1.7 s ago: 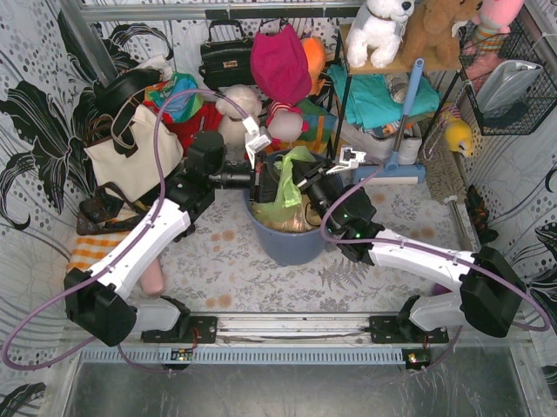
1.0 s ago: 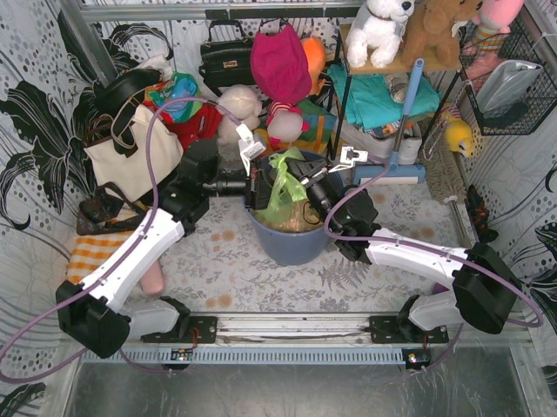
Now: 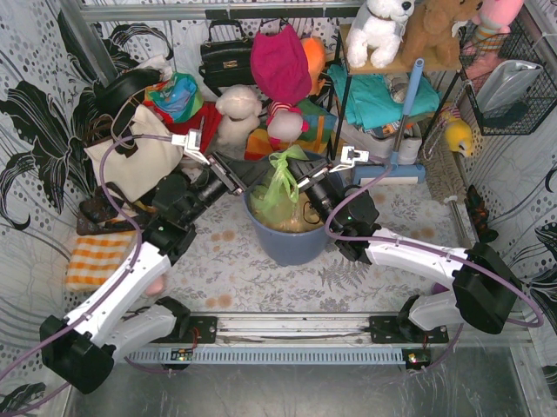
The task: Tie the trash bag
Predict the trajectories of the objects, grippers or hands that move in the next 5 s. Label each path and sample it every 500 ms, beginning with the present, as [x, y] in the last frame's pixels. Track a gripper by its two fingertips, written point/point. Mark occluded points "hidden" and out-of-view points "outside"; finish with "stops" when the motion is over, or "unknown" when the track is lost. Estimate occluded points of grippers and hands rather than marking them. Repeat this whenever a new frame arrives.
robot's left gripper: [266, 162]/[271, 162] [274, 158]/[276, 157] [273, 160]/[276, 158] [274, 160]/[276, 159] [273, 160]/[274, 160] [277, 161]/[277, 161] [273, 151]/[273, 151] [272, 147]/[272, 147] [275, 148]/[275, 148] [276, 148]/[276, 148] [272, 136]/[272, 136]
robot's right gripper: [274, 154]/[274, 154] [275, 152]/[275, 152] [272, 154]/[275, 153] [272, 154]/[274, 154] [271, 154]/[274, 154] [280, 160]/[283, 160] [284, 171]/[289, 170] [289, 177]/[296, 174] [275, 180]/[279, 177] [275, 182]/[275, 182] [283, 197]/[283, 197]

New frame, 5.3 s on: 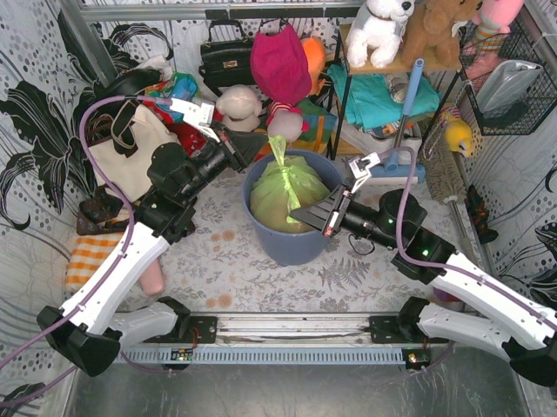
robot's left gripper: [266, 134]/[266, 134] [247, 135]/[247, 135] [242, 140]/[254, 140] [251, 149]/[265, 149] [260, 147]/[276, 146] [258, 131]/[273, 130] [284, 126]/[285, 126] [299, 151]/[299, 151] [296, 156]/[296, 156] stops
robot's right gripper: [291, 212]/[291, 212] [308, 223]/[308, 223] [308, 227]/[308, 227] [308, 224]/[308, 224] [308, 223]/[308, 223] [308, 223]/[308, 223] [316, 207]/[316, 207] [309, 145]/[309, 145] [319, 165]/[331, 161] [319, 172]/[337, 167] [318, 205]/[331, 203]

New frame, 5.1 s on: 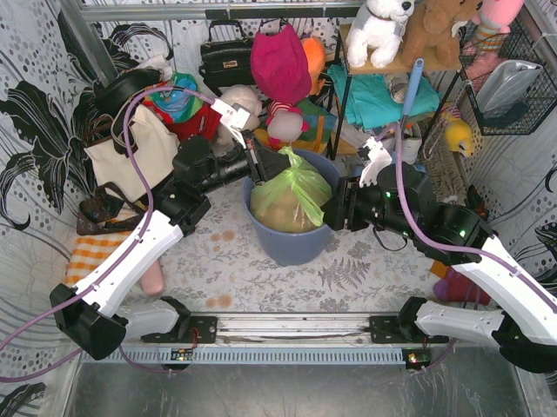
robot's left gripper: [295, 158]/[295, 158] [295, 158]/[295, 158] [295, 158]/[295, 159] [295, 160]/[295, 160] [295, 161]/[295, 161] [295, 161]/[295, 161] [294, 159]/[294, 160] [289, 130]/[289, 130] [293, 123]/[294, 123] [288, 136]/[288, 136] [291, 116]/[291, 116]
robot's right gripper: [318, 212]/[331, 209] [319, 192]/[335, 187] [313, 199]/[328, 194] [309, 210]/[318, 207] [303, 213]/[310, 210] [294, 222]/[295, 221] [290, 238]/[290, 238] [283, 252]/[283, 252] [284, 261]/[284, 261] [289, 272]/[289, 272] [286, 259]/[286, 259]

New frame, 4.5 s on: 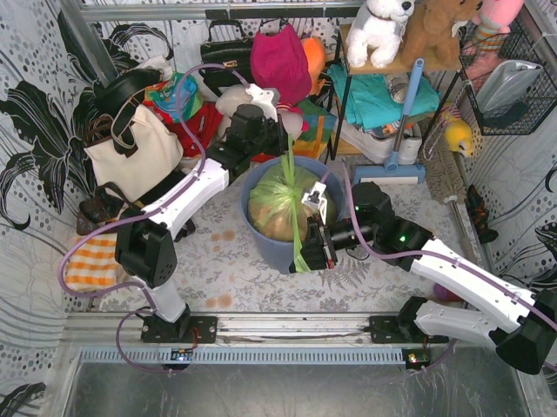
green trash bag: [291, 202] [291, 200] [291, 197] [291, 196] [292, 196] [292, 194] [292, 194] [289, 191] [278, 182] [280, 184] [285, 184]
blue trash bin: [292, 213] [293, 211] [294, 210] [295, 208] [294, 207] [294, 206] [294, 204] [291, 201] [279, 193] [284, 200] [287, 199]
robot's left gripper: [288, 136]/[289, 136] [291, 114]/[291, 114] [291, 132]/[291, 132] [290, 114]/[290, 114] [292, 130]/[292, 130] [289, 115]/[289, 115] [289, 129]/[290, 129] [285, 119]/[285, 119] [276, 78]/[276, 78] [291, 85]/[292, 85] [312, 103]/[312, 103]
robot's right gripper: [289, 271]/[289, 271] [286, 259]/[286, 259] [289, 268]/[289, 268] [288, 260]/[288, 260] [291, 265]/[291, 265] [291, 258]/[291, 258] [295, 265]/[295, 265] [292, 253]/[292, 253] [275, 226]/[275, 226] [273, 212]/[273, 212] [281, 156]/[281, 156]

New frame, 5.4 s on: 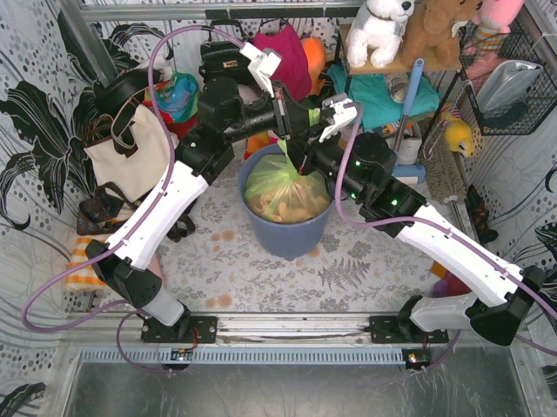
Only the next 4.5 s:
robot's left gripper: [319, 113]/[319, 114] [316, 110]/[319, 112] [293, 98]/[310, 104] [249, 95]/[274, 99] [196, 156]/[229, 150] [171, 208]/[199, 197] [174, 203]/[203, 197] [177, 199]/[205, 196] stops
robot's right gripper: [283, 138]/[283, 138] [274, 144]/[279, 140] [299, 163]/[309, 155] [325, 150]/[349, 144] [382, 153]/[415, 157] [404, 208]/[434, 216] [396, 204]/[425, 210] [387, 199]/[416, 200] stops

